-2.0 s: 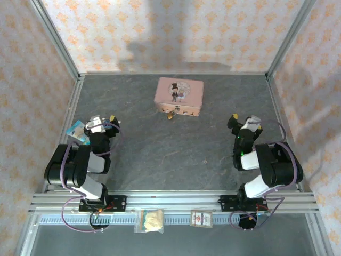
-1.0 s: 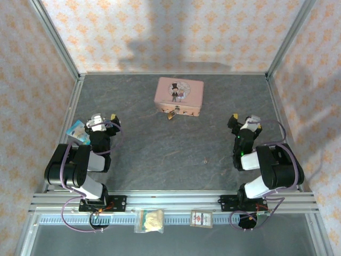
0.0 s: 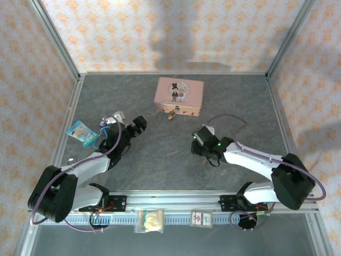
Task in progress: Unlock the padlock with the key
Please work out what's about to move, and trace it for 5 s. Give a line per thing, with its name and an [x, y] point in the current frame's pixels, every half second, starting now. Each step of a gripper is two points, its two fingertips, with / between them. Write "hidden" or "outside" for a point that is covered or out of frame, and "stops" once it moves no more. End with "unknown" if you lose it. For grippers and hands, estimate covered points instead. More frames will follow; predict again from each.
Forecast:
small metal key: [205, 161] hidden hidden hidden hidden hidden [173, 131] [179, 149] [181, 153] hidden hidden
robot's left gripper: [128, 125]/[142, 117] [145, 121]/[157, 114] [146, 120]/[158, 113] [152, 118]/[161, 112] [166, 123]/[169, 120] [171, 124]/[172, 122] [172, 126]/[173, 123] [167, 128]/[172, 124] [148, 124]/[153, 118] stops
robot's right gripper: [195, 146]/[205, 147] [206, 162]/[212, 163] [206, 160]/[206, 160] [190, 138]/[190, 138] [175, 136]/[175, 136] [174, 131]/[174, 131] [175, 130]/[175, 130] [175, 130]/[175, 130] [179, 146]/[185, 145] [177, 152]/[184, 151] [182, 152]/[182, 152]

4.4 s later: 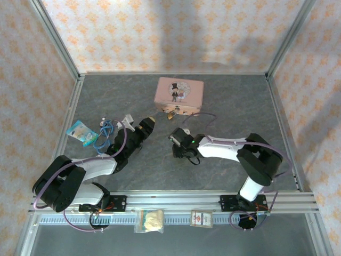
robot's left gripper: [148, 125]/[153, 119] [147, 126]/[152, 120] [148, 126]/[153, 120] [150, 127]/[155, 121] [151, 128]/[156, 122] [151, 128]/[156, 122] [162, 135]/[165, 128] [169, 141]/[168, 131] [170, 142]/[167, 132] [169, 139]/[168, 134] [168, 136]/[168, 136]
robot's right gripper: [177, 151]/[185, 150] [182, 152]/[183, 152] [181, 150]/[181, 150] [177, 152]/[186, 151] [179, 156]/[186, 156] [182, 154]/[182, 154] [173, 139]/[173, 139] [167, 138]/[167, 138] [167, 141]/[167, 141] stops

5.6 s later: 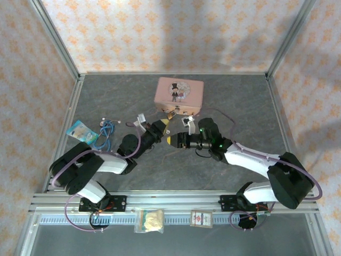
robot's left gripper: [168, 121]/[168, 121] [165, 119]/[165, 119] [163, 120]/[163, 120] [163, 120]/[163, 120] [161, 122]/[161, 120] [155, 120]/[157, 117] [160, 124]/[162, 123] [163, 124]/[163, 124] [163, 121]/[163, 121] stops
robot's right gripper: [168, 139]/[173, 139] [167, 128]/[170, 127] [164, 129]/[166, 129] [163, 130]/[163, 130] [162, 131]/[162, 131] [163, 130]/[163, 130] [164, 131]/[164, 131] [163, 131]/[164, 130] [168, 128]/[170, 128] [165, 130]/[166, 130] [165, 129]/[165, 129]

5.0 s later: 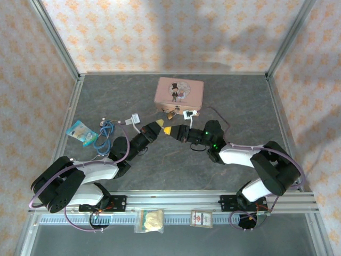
small metal key: [164, 128] [183, 121] [191, 122] [193, 122] [193, 122] [194, 122] [195, 123] [196, 125] [189, 130] [182, 135] [180, 134]
brass padlock: [172, 114] [172, 114] [172, 114] [179, 110] [182, 109] [182, 109] hidden [179, 116] [177, 122] [175, 128] [174, 129]
pink tin box: [179, 96] [179, 96] [179, 96] [182, 93] [182, 92] [182, 92] [181, 93] [176, 97] [174, 102] [173, 107] [173, 109]
robot's left gripper: [162, 120]/[162, 120] [162, 108]/[166, 106] [165, 114]/[171, 113] [166, 110]/[176, 109] [180, 115]/[187, 115] [180, 112]/[188, 111] [184, 109]/[185, 109] [177, 114]/[177, 114] [172, 123]/[173, 122] [174, 124]/[174, 123] [175, 124]/[175, 124]
robot's right gripper: [165, 129]/[165, 129] [185, 123]/[185, 123] [196, 124]/[196, 124] [196, 124]/[196, 124] [196, 124]/[196, 124] [196, 124]/[196, 124] [199, 125]/[199, 125] [198, 128]/[198, 128] [190, 137]/[190, 137] [183, 138]/[183, 138] [182, 136]/[182, 136]

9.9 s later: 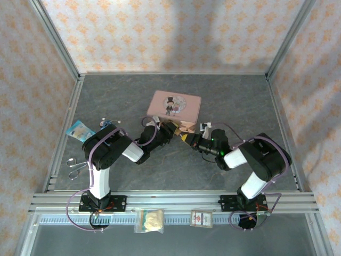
pink tin box: [174, 111] [172, 111] [171, 112] [168, 111] [169, 111] [169, 111] [169, 111] [170, 111] [168, 112] stops
robot's right gripper: [183, 137]/[183, 137] [181, 136]/[181, 136] [180, 135]/[180, 135] [179, 133]/[179, 133] [184, 130]/[186, 134] [183, 134]/[184, 136] [181, 134]/[182, 137] [180, 135]/[180, 137] [179, 135]/[179, 135] [177, 134]/[177, 134] [178, 132]/[178, 132]

